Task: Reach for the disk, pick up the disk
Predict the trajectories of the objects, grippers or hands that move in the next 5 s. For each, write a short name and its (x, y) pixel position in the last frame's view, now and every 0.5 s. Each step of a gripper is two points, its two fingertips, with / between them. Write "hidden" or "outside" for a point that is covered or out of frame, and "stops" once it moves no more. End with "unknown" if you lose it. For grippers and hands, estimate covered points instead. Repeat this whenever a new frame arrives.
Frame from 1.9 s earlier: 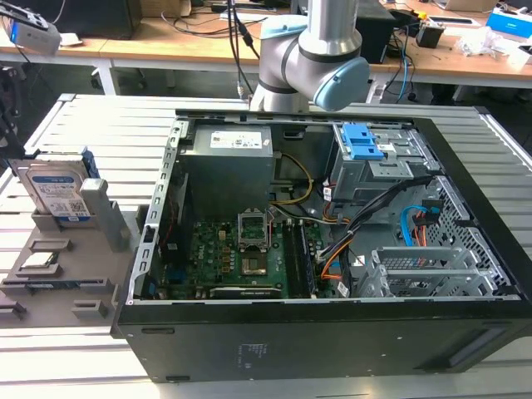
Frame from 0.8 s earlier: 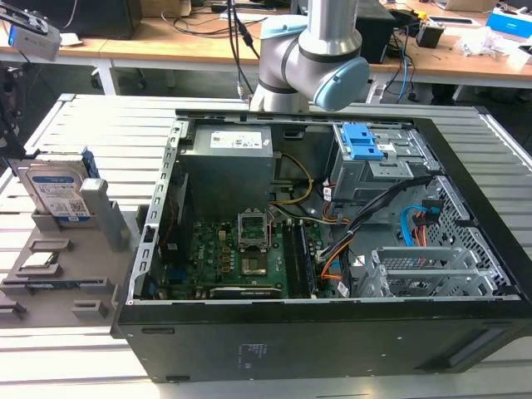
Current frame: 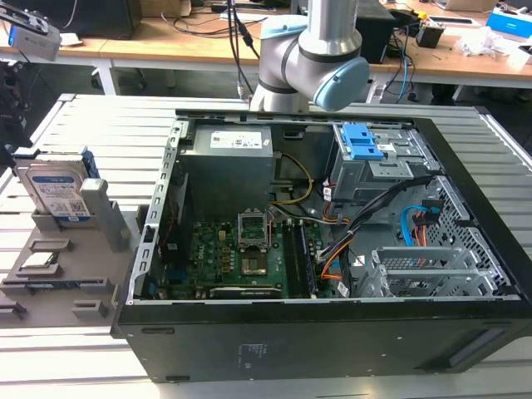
black robot gripper: (12, 165)/(30, 145) (7, 169)/(35, 137) (8, 165)/(37, 135) (11, 164)/(39, 134) (14, 162)/(41, 133) (17, 162)/(43, 133) (17, 163)/(43, 135) (19, 165)/(44, 136) (20, 166)/(45, 138) (22, 168)/(46, 140) (24, 171)/(47, 143)

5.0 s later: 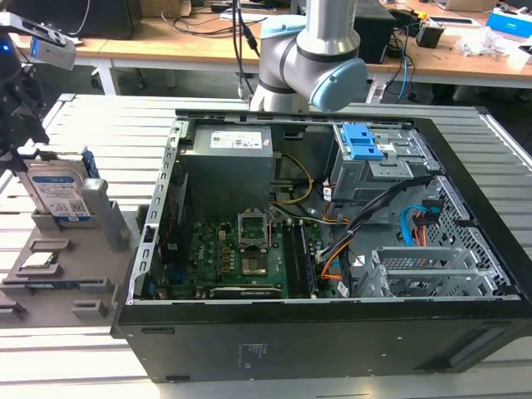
black robot gripper: (24, 171)/(47, 143) (25, 172)/(45, 144) (27, 176)/(46, 147) (28, 180)/(47, 151) (30, 183)/(47, 154) (31, 186)/(48, 156) (32, 189)/(48, 158) (34, 191)/(49, 160) stops

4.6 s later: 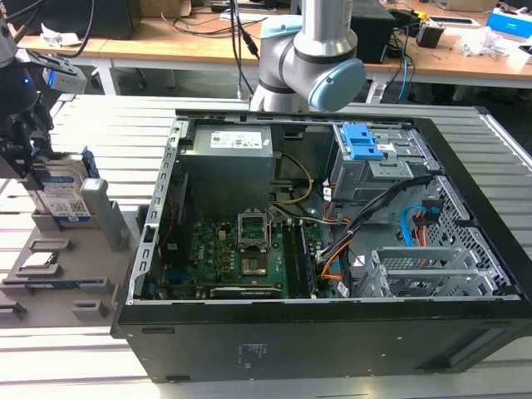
black robot gripper: (37, 190)/(51, 161) (38, 189)/(50, 163) (39, 188)/(49, 165) (40, 186)/(48, 167) (40, 185)/(47, 169) (41, 184)/(46, 169) (40, 183)/(46, 168) (40, 182)/(46, 167) stops

